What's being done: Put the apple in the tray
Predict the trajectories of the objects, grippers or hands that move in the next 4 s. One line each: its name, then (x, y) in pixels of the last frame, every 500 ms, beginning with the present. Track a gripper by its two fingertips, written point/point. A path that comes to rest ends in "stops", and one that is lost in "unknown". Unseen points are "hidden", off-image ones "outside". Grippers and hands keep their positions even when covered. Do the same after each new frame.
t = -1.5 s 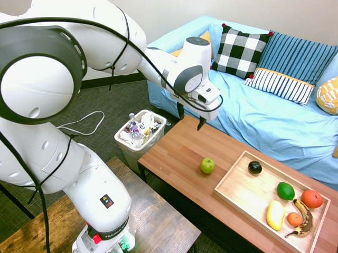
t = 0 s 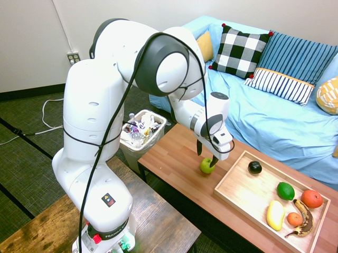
green apple: (207, 166) (207, 166) (207, 166) (213, 166) (233, 168) (247, 172) (249, 179) (251, 186) (252, 190)
gripper: (211, 164)/(201, 153) (212, 170)/(202, 159) (210, 171)/(201, 160) (211, 168)/(204, 159) (237, 165)/(229, 154) (257, 185)/(250, 172) (258, 194)/(251, 181) (254, 197)/(248, 184) (252, 196)/(246, 184)

